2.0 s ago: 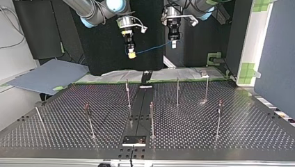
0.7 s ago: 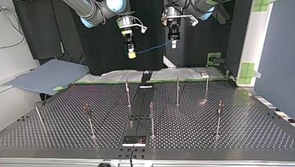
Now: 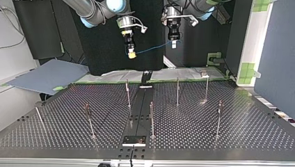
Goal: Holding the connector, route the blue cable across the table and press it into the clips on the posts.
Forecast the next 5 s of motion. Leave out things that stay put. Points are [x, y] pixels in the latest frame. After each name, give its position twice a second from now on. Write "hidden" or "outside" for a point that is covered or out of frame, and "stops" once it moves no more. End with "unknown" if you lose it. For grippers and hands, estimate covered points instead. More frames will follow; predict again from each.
blue cable: [157, 47] [157, 47] [157, 47] [157, 47] [157, 47] [157, 47] [159, 45] [159, 44] [160, 44] [163, 45] [164, 48]
robot's left gripper: [174, 47] [174, 47] [174, 47] [174, 47] [174, 47] [175, 47] [176, 46] [176, 45] [176, 45] [180, 45] [190, 49]
robot's right gripper: [133, 55] [133, 55] [133, 55] [133, 55] [133, 55] [133, 55] [135, 51] [135, 51] [135, 51] [140, 51] [140, 55]

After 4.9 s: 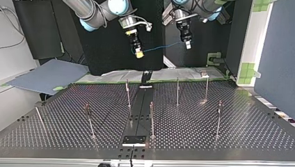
blue cable: [164, 47] [166, 54] [170, 55] [172, 55] [175, 53] [183, 54] [192, 64] [197, 74] [199, 82] [201, 92] [204, 98]
robot's left gripper: [188, 48] [197, 54] [206, 61] [206, 63] [208, 63] [219, 66] [228, 73] [236, 85] [241, 97] [244, 105] [244, 110]
robot's right gripper: [140, 54] [139, 63] [140, 67] [143, 68] [148, 72] [156, 78] [163, 85] [162, 94] [166, 96] [170, 103] [168, 107]

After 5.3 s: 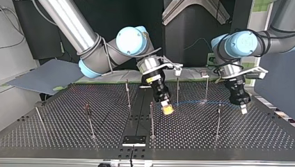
blue cable: [205, 100] [205, 101] [206, 104] [207, 105] [209, 105] [210, 107] [210, 107] [211, 103] [211, 100] stops
robot's left gripper: [245, 113] [241, 117] [239, 121] [241, 121] [246, 122] [246, 123] [250, 117] [240, 108] [235, 97] [232, 94] [223, 93]
robot's right gripper: [168, 108] [169, 110] [167, 114] [171, 113] [173, 112] [172, 120] [172, 119] [172, 118] [172, 117] stops

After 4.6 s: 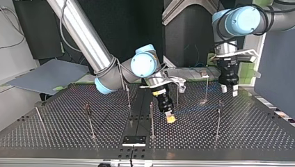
blue cable: [211, 99] [210, 99] [209, 99] [209, 99] [208, 101] [208, 100] [207, 100] [207, 101] [207, 101] [207, 97] [204, 90]
robot's left gripper: [231, 94] [219, 93] [212, 93] [210, 98] [205, 103] [206, 107] [205, 111] [206, 113] [206, 112] [208, 109] [204, 97]
robot's right gripper: [171, 116] [171, 116] [171, 115] [167, 116] [167, 116] [168, 116] [169, 114] [168, 114] [168, 114] [167, 113] [165, 105]

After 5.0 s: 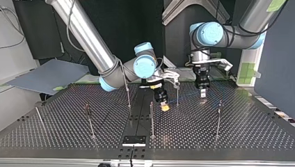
blue cable: [204, 90] [198, 84] [196, 82] [196, 81] [195, 80] [195, 81] [194, 83] [194, 86] [193, 89] [192, 89] [191, 86]
robot's left gripper: [204, 97] [198, 83] [194, 82] [194, 84] [195, 81] [192, 84] [193, 86] [192, 90] [192, 97] [193, 97] [194, 93]
robot's right gripper: [165, 105] [162, 96] [161, 89] [158, 80] [153, 76] [153, 81] [151, 84] [150, 88] [146, 91] [144, 95] [144, 94]

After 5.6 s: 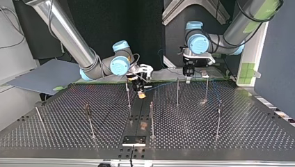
robot's left gripper: [188, 80] [179, 79] [169, 77] [166, 81] [166, 90] [163, 96] [165, 93] [165, 93] [167, 93] [164, 93] [166, 96]
robot's right gripper: [143, 93] [141, 93] [140, 94] [140, 93] [140, 93] [140, 93] [140, 93] [139, 93] [135, 95] [134, 96] [129, 101]

